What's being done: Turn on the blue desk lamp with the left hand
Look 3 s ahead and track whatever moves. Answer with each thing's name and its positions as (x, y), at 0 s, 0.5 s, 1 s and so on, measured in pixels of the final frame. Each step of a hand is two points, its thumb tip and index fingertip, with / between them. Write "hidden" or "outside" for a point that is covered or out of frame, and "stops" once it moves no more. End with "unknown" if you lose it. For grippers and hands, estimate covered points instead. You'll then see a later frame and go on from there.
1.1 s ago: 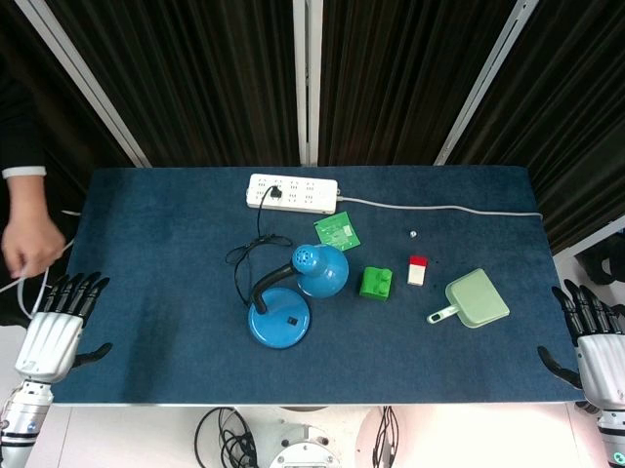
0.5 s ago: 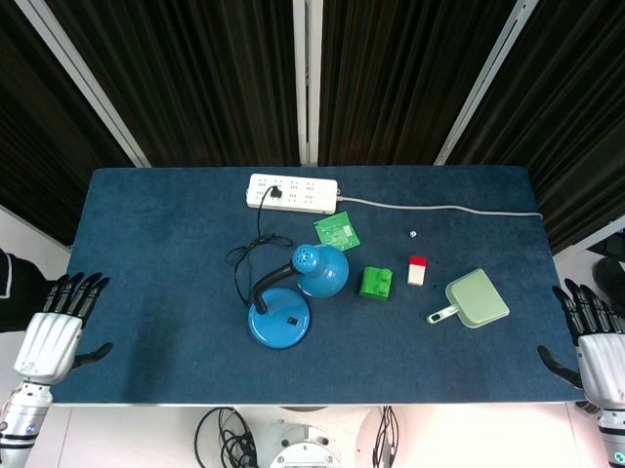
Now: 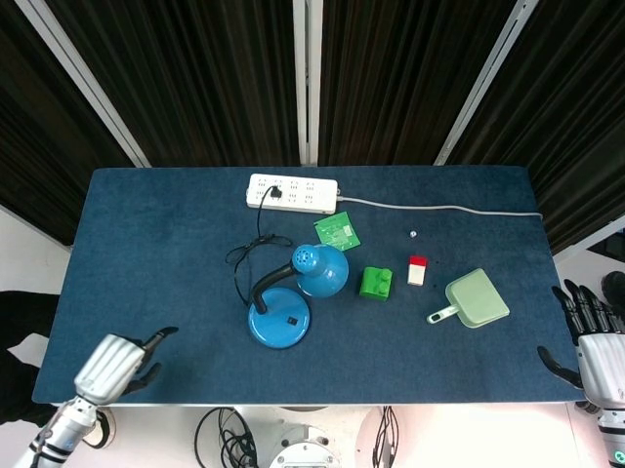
left robot hand: (159, 365)/(178, 329) (210, 373)/(237, 336) (243, 370)/(276, 332) (253, 364)/(286, 327) (260, 358)/(292, 321) stops
right robot hand: (540, 347)/(554, 287) (543, 346)/(559, 286) (553, 345)/(572, 284) (559, 343)/(581, 283) (563, 342)/(587, 282) stops

